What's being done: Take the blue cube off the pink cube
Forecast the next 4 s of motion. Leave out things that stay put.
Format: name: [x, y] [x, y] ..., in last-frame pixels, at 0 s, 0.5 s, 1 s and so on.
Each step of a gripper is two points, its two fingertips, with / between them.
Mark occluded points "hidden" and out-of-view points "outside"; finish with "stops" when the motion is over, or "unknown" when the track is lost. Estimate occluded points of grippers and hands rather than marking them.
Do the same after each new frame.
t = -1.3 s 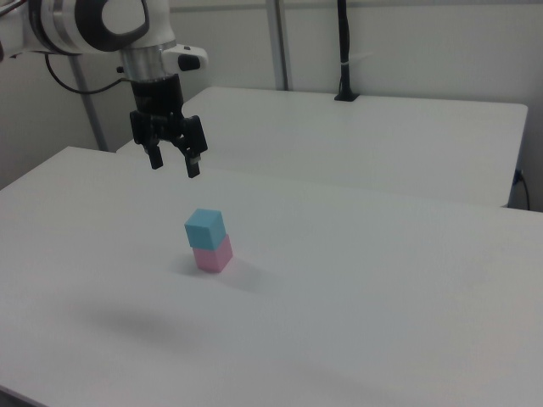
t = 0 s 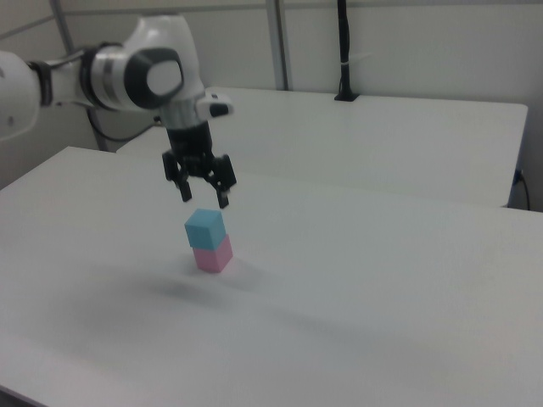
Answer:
blue cube: [205, 229] [206, 228] [206, 227] [210, 228] [261, 268] [313, 308] [339, 334] [342, 340] [342, 340]
gripper: [224, 208]/[190, 202] [219, 222]/[187, 218] [218, 230]/[192, 227] [217, 228]/[197, 225] [258, 234]/[235, 231] [327, 304]/[301, 300] [359, 343]/[326, 341] [350, 305]/[304, 297] [232, 195]/[195, 189]

